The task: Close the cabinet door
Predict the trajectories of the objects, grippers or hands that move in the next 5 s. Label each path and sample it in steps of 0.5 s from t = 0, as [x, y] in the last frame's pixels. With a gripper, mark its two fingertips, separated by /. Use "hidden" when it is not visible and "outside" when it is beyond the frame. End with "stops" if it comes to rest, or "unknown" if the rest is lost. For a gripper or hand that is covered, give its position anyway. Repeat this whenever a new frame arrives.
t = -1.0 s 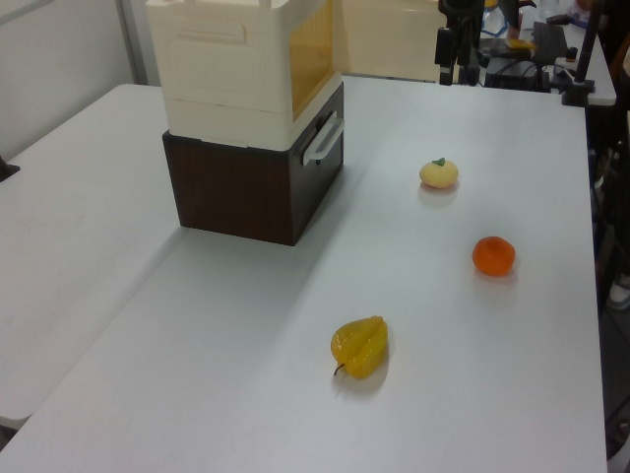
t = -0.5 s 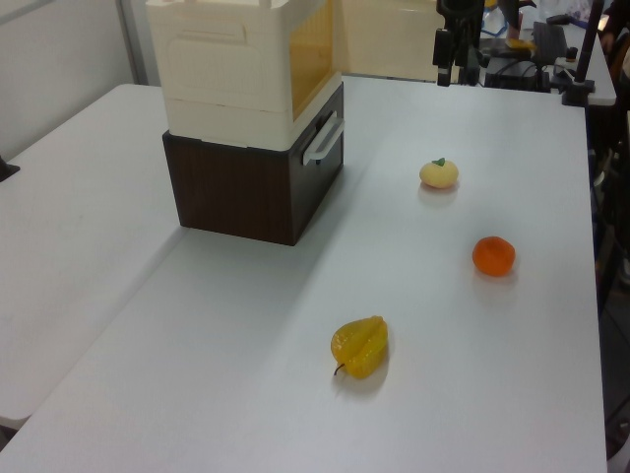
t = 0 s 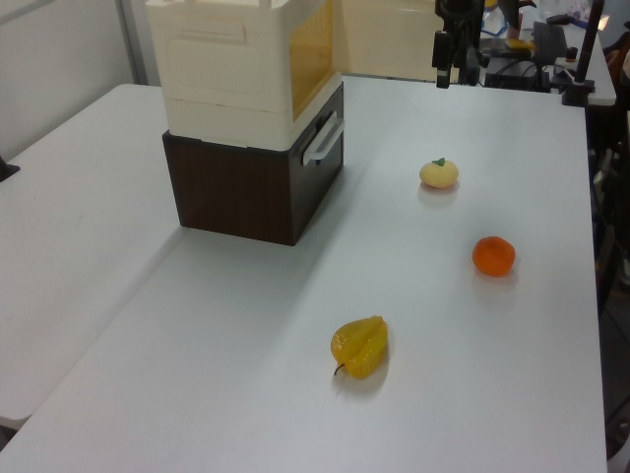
cream cabinet door with orange handle: [403, 38] [403, 38] [403, 38] [403, 38] [403, 38] [403, 38] [403, 38] [403, 38] [394, 46] [362, 54] [321, 57]
gripper: [459, 69]/[443, 88] [456, 72]/[442, 91] [449, 88]/[443, 97] [444, 90]/[444, 91] [435, 31]/[435, 31] outside outside outside [418, 13]/[418, 13] [365, 35]/[365, 35] [339, 37]/[338, 37]

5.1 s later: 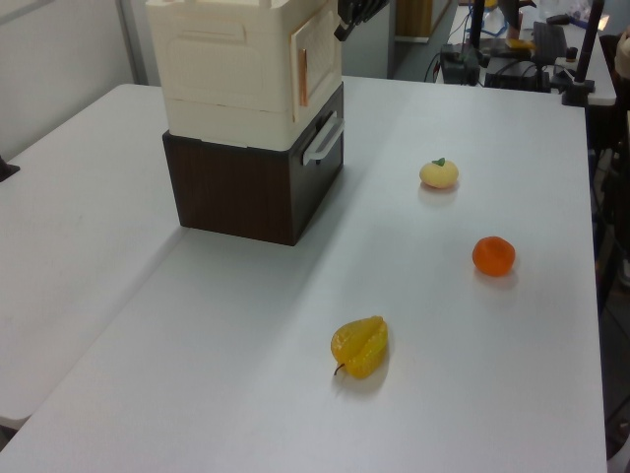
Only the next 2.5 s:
gripper: [338, 38]/[338, 38] [321, 37]/[321, 37] [317, 32]/[317, 32] [319, 38]/[318, 38] [364, 77]/[364, 77] [415, 95]/[415, 95]

